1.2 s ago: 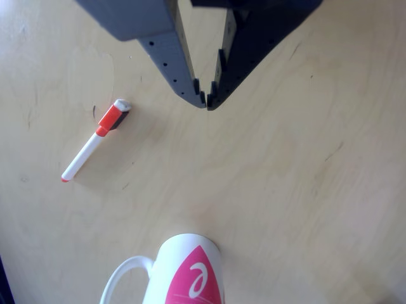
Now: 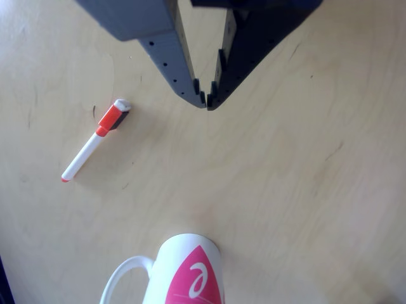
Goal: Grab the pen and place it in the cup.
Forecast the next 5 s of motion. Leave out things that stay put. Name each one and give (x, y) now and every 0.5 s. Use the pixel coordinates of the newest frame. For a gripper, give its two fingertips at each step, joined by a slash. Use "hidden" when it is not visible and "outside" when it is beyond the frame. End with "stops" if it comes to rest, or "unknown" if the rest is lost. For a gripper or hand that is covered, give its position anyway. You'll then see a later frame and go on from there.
red and white marker pen: (96, 140) (96, 140) (96, 139) (105, 128) (137, 108) (156, 106) (149, 122) (156, 120) (162, 118) (161, 117) (161, 112)
robot gripper: (205, 107)/(209, 110) (205, 107)/(209, 110) (205, 107)/(209, 110) (205, 107)/(209, 110) (183, 108)/(209, 110) (123, 104)/(209, 110) (82, 97)/(209, 110) (82, 97)/(209, 110) (82, 97)/(209, 110) (83, 98)/(209, 110) (96, 100)/(209, 110)

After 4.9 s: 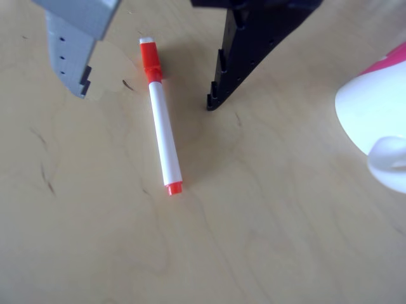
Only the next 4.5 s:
red and white marker pen: (160, 116) (164, 98) (175, 91) (188, 87) (200, 82) (200, 82) (200, 82) (200, 80) (199, 74) (198, 70)
robot gripper: (84, 98)/(209, 110) (145, 109)/(209, 110) (167, 110)/(210, 110) (180, 110)/(210, 110) (192, 110)/(210, 110) (192, 110)/(210, 110) (192, 110)/(210, 110) (190, 110)/(210, 110) (184, 110)/(210, 110) (180, 110)/(209, 110)

